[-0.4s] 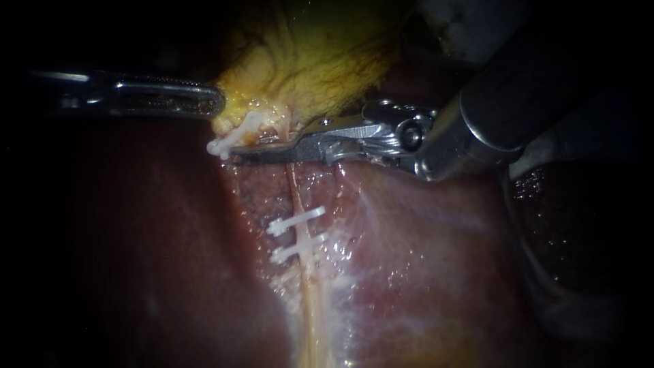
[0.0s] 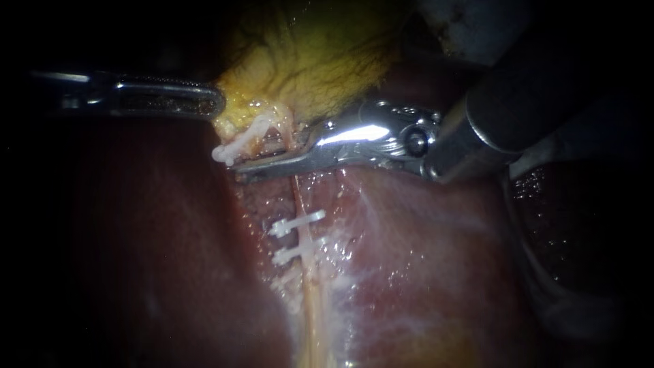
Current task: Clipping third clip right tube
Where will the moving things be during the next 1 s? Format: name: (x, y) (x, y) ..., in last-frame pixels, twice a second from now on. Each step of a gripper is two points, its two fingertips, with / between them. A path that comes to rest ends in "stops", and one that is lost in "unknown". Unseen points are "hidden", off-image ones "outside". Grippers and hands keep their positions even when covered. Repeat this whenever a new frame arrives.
white surgical clip: (272, 163) (288, 178) (278, 170)
right gripper: (236, 173)/(237, 168) (269, 210)/(251, 171) (251, 205)/(236, 164)

